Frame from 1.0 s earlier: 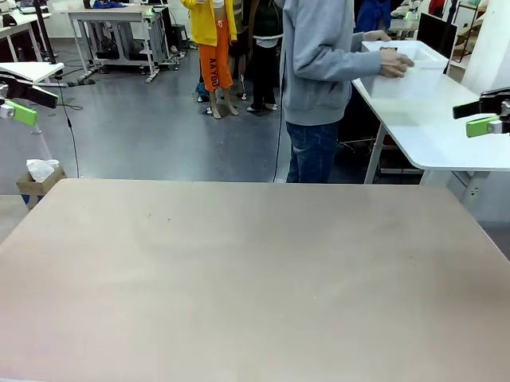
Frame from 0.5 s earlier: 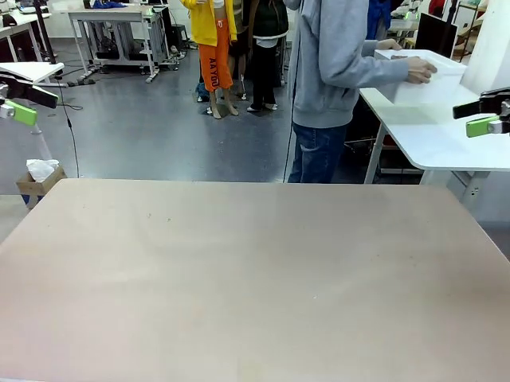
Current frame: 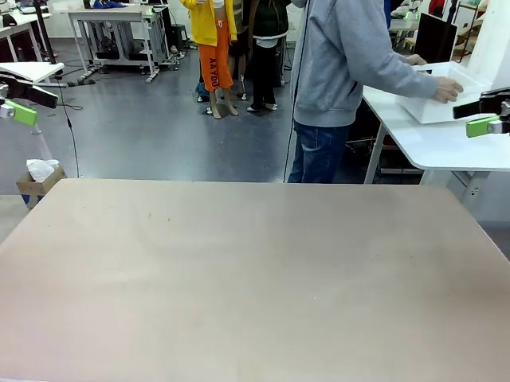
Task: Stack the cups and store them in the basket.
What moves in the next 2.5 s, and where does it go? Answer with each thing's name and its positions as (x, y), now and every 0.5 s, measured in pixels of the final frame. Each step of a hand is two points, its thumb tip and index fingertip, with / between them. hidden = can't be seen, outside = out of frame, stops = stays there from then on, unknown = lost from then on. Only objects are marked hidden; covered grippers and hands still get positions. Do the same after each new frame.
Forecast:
hand on the left: (419, 64)/(427, 64) (423, 71)/(431, 70) (391, 73)/(398, 72) outside outside outside
hand on the right: (453, 81)/(463, 90) (461, 89)/(469, 98) (435, 97)/(441, 104) (375, 124)/(376, 131) (327, 144)/(324, 152) (325, 138)/(322, 149)

